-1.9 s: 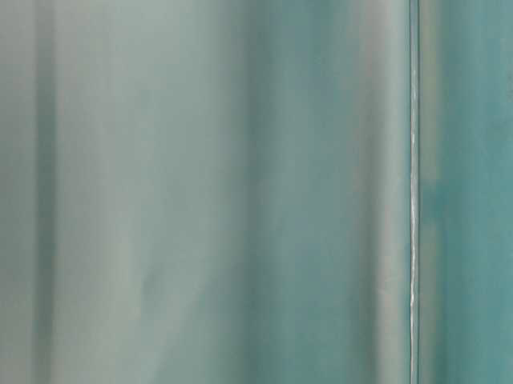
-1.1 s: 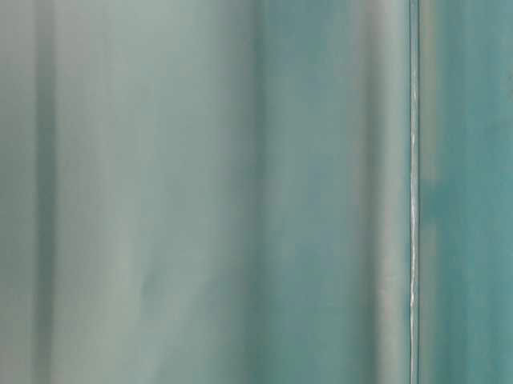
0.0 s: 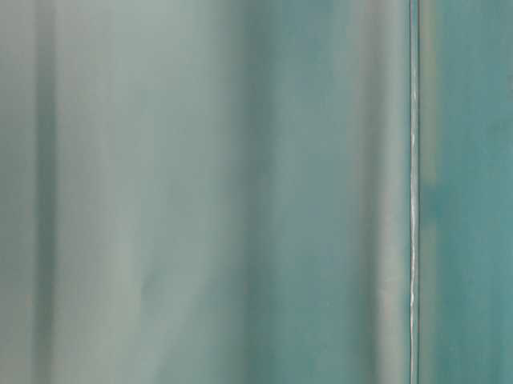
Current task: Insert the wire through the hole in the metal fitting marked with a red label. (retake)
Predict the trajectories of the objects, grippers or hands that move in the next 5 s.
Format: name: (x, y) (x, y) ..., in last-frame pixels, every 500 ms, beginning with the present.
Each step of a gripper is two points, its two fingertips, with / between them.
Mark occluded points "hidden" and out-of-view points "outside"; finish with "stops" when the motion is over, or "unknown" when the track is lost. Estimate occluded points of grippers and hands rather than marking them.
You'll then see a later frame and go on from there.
thin white wire: hidden hidden hidden hidden hidden hidden hidden hidden hidden (473, 83) (430, 75)
right gripper: outside (491, 38)/(511, 24) (511, 65)/(511, 53) (511, 88)/(511, 76) (511, 98)/(511, 87) (511, 109)/(511, 97) (511, 109)/(511, 104) (511, 101)/(511, 99) (511, 108)/(511, 104) (471, 103)/(479, 96) (426, 89)/(434, 83)
left gripper: outside outside (467, 376)/(500, 382) (480, 366)/(511, 382) (481, 366)/(511, 382) (482, 366)/(511, 382) (478, 362)/(511, 382) (478, 362)/(511, 382) (477, 362)/(510, 382) (439, 351)/(471, 379) (411, 343)/(442, 373)

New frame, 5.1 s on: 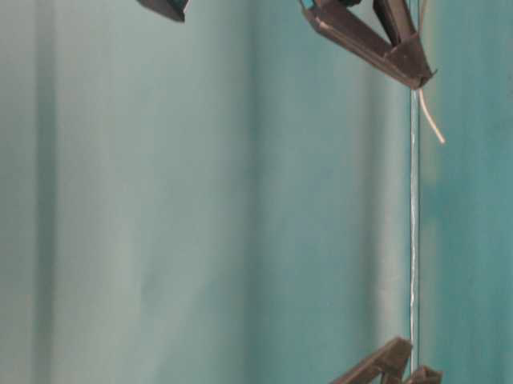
thin white wire: (422, 74) (415, 70) (507, 66) hidden hidden hidden hidden hidden hidden hidden hidden
right gripper: (418, 86)/(426, 80) (411, 54)/(420, 50) (502, 39)/(511, 34) outside outside outside outside outside outside outside outside
left gripper: (406, 342)/(436, 372) (440, 345)/(460, 382) (511, 346)/(511, 382) outside outside outside outside outside outside outside outside

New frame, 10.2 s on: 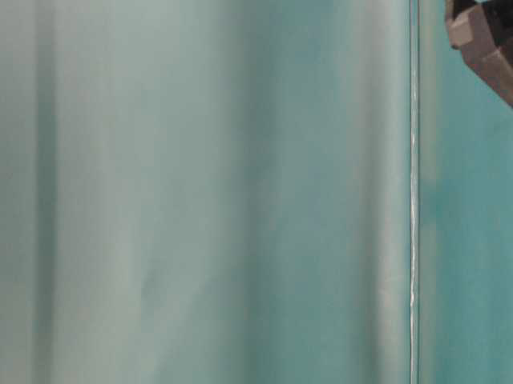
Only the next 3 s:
right gripper: (511, 146)/(511, 140) (511, 146)/(511, 140) (511, 146)/(511, 140) (511, 146)/(511, 140) (511, 146)/(511, 139) (493, 135)/(511, 131) (463, 122)/(511, 124)

